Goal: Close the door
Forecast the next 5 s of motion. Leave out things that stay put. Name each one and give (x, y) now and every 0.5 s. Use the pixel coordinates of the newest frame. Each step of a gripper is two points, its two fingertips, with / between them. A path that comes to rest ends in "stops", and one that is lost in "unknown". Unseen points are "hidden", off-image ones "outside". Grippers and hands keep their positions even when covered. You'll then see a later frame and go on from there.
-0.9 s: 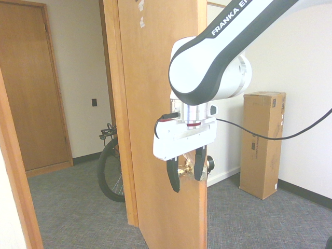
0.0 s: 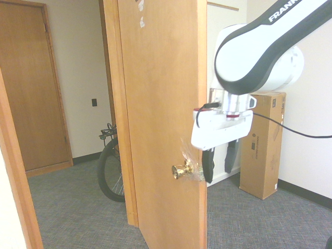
wooden door with brass knob: (167, 122) (167, 122) (167, 122) (166, 122) (151, 123) (105, 121) (78, 119) stops
robot gripper: (209, 183)/(228, 173) (232, 160)/(253, 156) (233, 136)/(253, 139) (193, 121)/(211, 131) (160, 128)/(177, 137) (90, 151)/(118, 154) (62, 159)/(93, 158) (77, 144)/(103, 144) (66, 130)/(87, 133) (50, 121)/(61, 123) (35, 125)/(39, 126)

